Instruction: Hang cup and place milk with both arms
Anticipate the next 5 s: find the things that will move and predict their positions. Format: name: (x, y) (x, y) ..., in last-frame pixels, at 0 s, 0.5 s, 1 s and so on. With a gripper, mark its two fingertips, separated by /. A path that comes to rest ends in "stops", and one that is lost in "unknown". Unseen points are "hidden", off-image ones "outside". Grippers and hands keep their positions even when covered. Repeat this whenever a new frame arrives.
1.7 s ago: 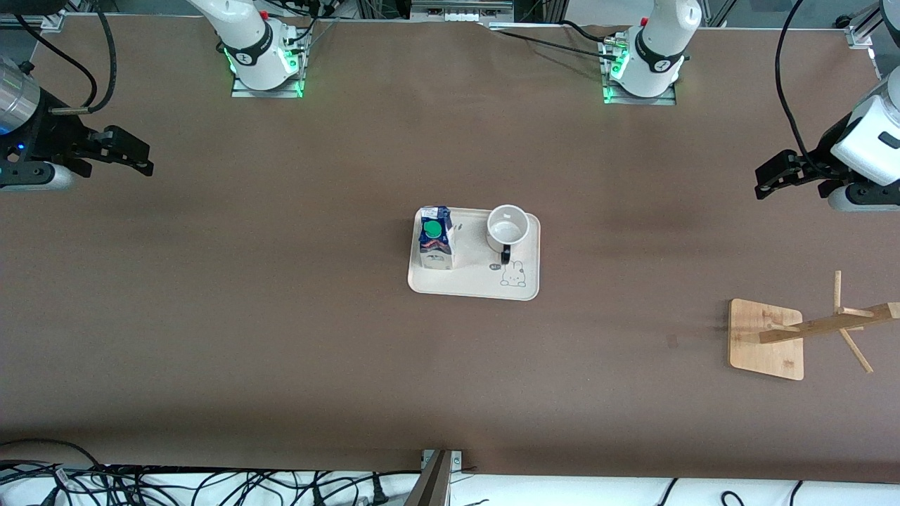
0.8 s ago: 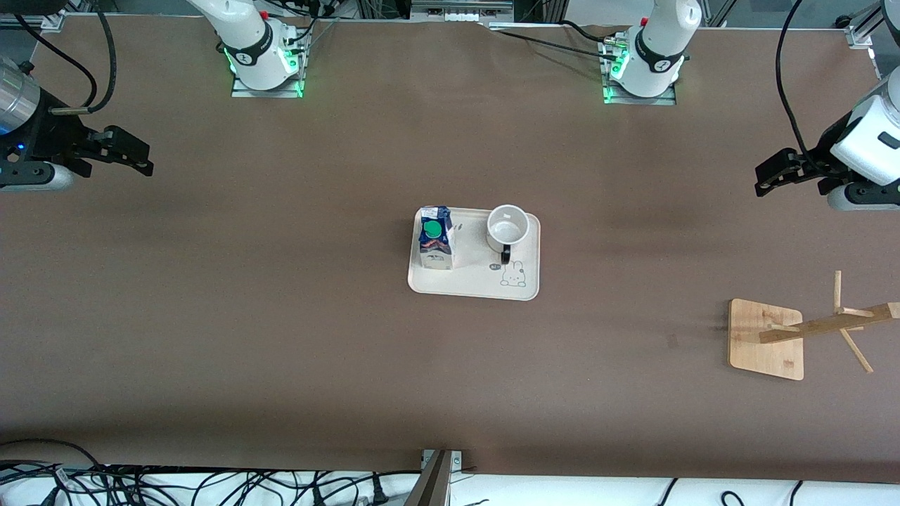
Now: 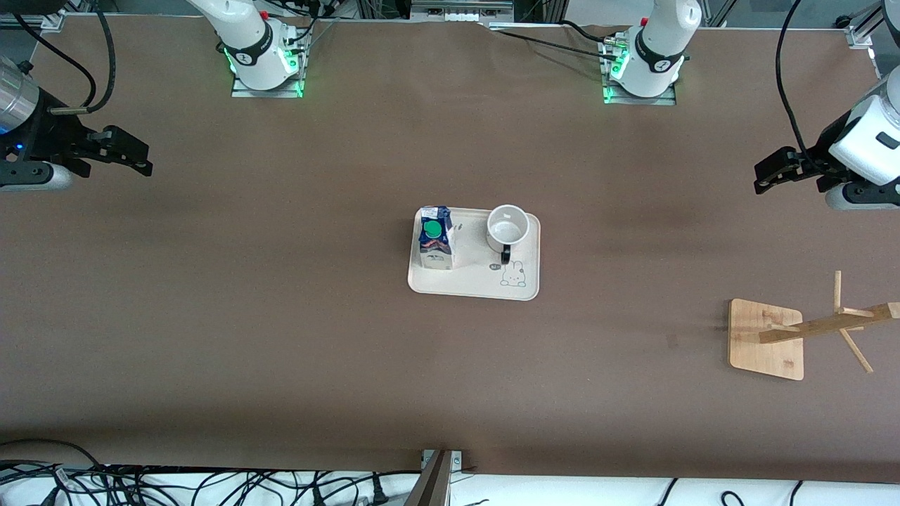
milk carton: (436, 238) (436, 238) (436, 238) (436, 238) (435, 238) (432, 239) (378, 243) (305, 253) (230, 263) stops
robot's left gripper: (758, 189)/(816, 187) (758, 188)/(817, 187) (758, 188)/(816, 187) (751, 180)/(809, 179) (752, 184)/(810, 183) (753, 185)/(811, 184) (752, 184)/(810, 183) (703, 175)/(760, 179) (593, 184)/(643, 186) (522, 210)/(565, 216) (487, 222)/(527, 227)
robot's right gripper: (90, 172)/(147, 171) (153, 207)/(203, 200) (313, 213)/(360, 207) (396, 211)/(439, 209) (410, 223)/(451, 224) (422, 229)/(438, 230) (379, 227)/(393, 227) (259, 256)/(259, 256) (219, 257)/(220, 257) (223, 255)/(228, 254) (206, 258)/(237, 251)

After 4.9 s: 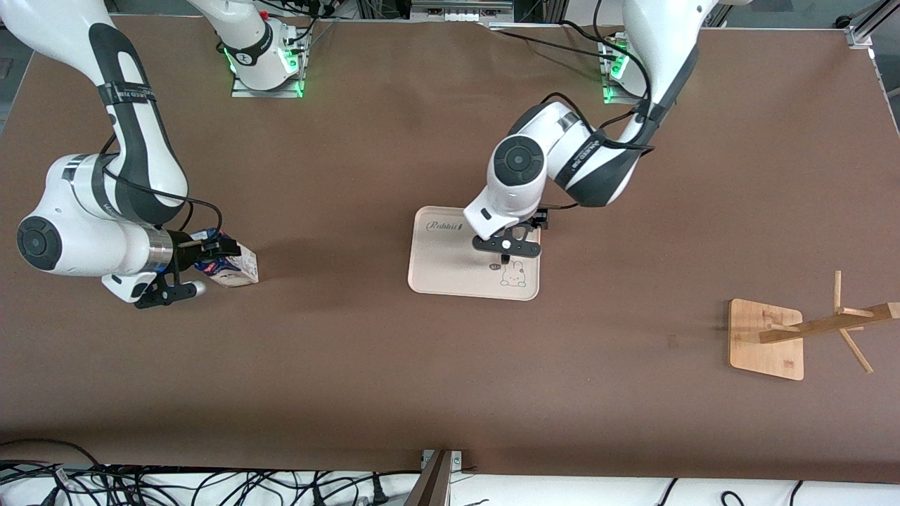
white smiley mug: (508, 231) (508, 231) (508, 231) (508, 230) (511, 229) (537, 244) (643, 269) (748, 295) (799, 297) (827, 293) (842, 286)
robot's left gripper: (490, 221)/(530, 227) (478, 230)/(516, 235) (471, 222)/(508, 225) (478, 221)/(507, 222) (489, 225)/(491, 225) (507, 242)/(510, 241) (630, 270)/(633, 269) (731, 278)/(734, 278) (790, 279)/(794, 280) (807, 273)/(811, 274) (827, 268)/(831, 269)
robot's right gripper: (209, 258)/(236, 252) (200, 261)/(236, 253) (196, 260)/(232, 252) (194, 260)/(230, 252) (161, 266)/(204, 255) (102, 211)/(154, 198) (92, 197)/(147, 187) (84, 202)/(140, 192) stops

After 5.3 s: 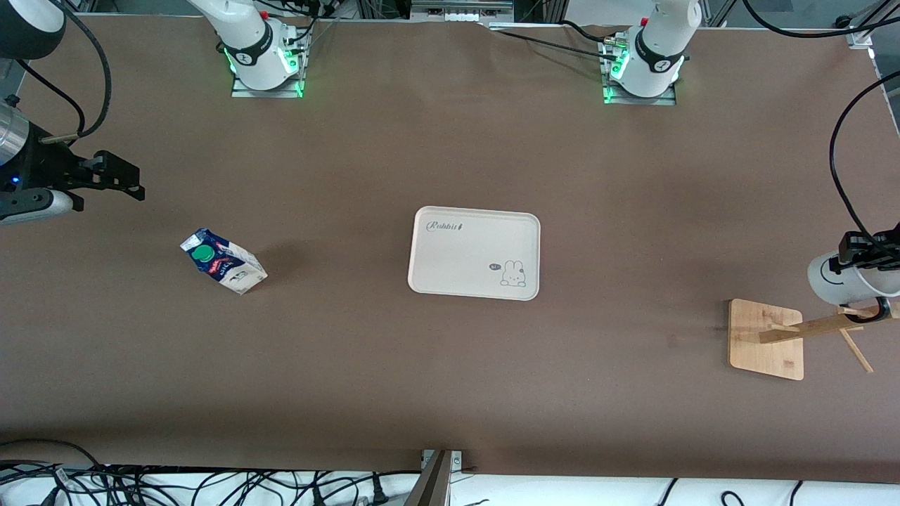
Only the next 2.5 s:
white smiley mug: (848, 282) (842, 298) (835, 314) (829, 330) (824, 321) (824, 313)
robot's left gripper: (833, 266)/(836, 267) (833, 265)/(838, 266) (814, 253)/(849, 261) (800, 220)/(848, 231) (773, 210)/(826, 221) (763, 210)/(821, 211)

